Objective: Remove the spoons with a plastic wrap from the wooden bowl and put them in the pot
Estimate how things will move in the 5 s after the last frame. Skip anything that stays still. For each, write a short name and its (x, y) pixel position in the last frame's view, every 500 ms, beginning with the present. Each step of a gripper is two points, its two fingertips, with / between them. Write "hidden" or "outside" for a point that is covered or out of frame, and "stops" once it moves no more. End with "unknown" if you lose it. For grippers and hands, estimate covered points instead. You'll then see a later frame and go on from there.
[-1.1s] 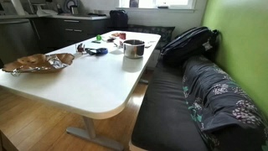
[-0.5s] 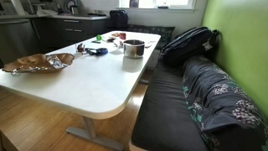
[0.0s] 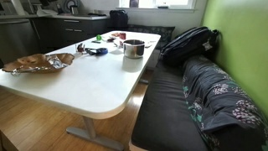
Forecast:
plastic-wrapped spoons: (56, 62) (56, 62) (56, 62) (56, 62) (56, 62) (56, 62) (56, 62) (56, 61) (59, 60) (66, 55) (83, 43)
gripper: (55, 2)/(48, 6) (52, 21)/(38, 22) (53, 38)/(34, 38) (52, 41)/(31, 41) (48, 57)/(24, 58) (54, 54)/(32, 56) (62, 54)/(44, 58) (61, 64)/(50, 66) (60, 61)/(60, 61) (62, 58)/(62, 58) (84, 40)/(83, 40)

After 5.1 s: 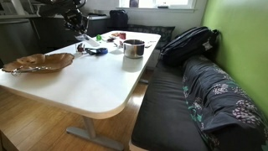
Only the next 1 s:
plastic-wrapped spoons: (88, 40) (107, 29) (142, 9)
gripper: (87, 37)/(87, 37) (101, 29)/(100, 29) (140, 1)/(140, 1)

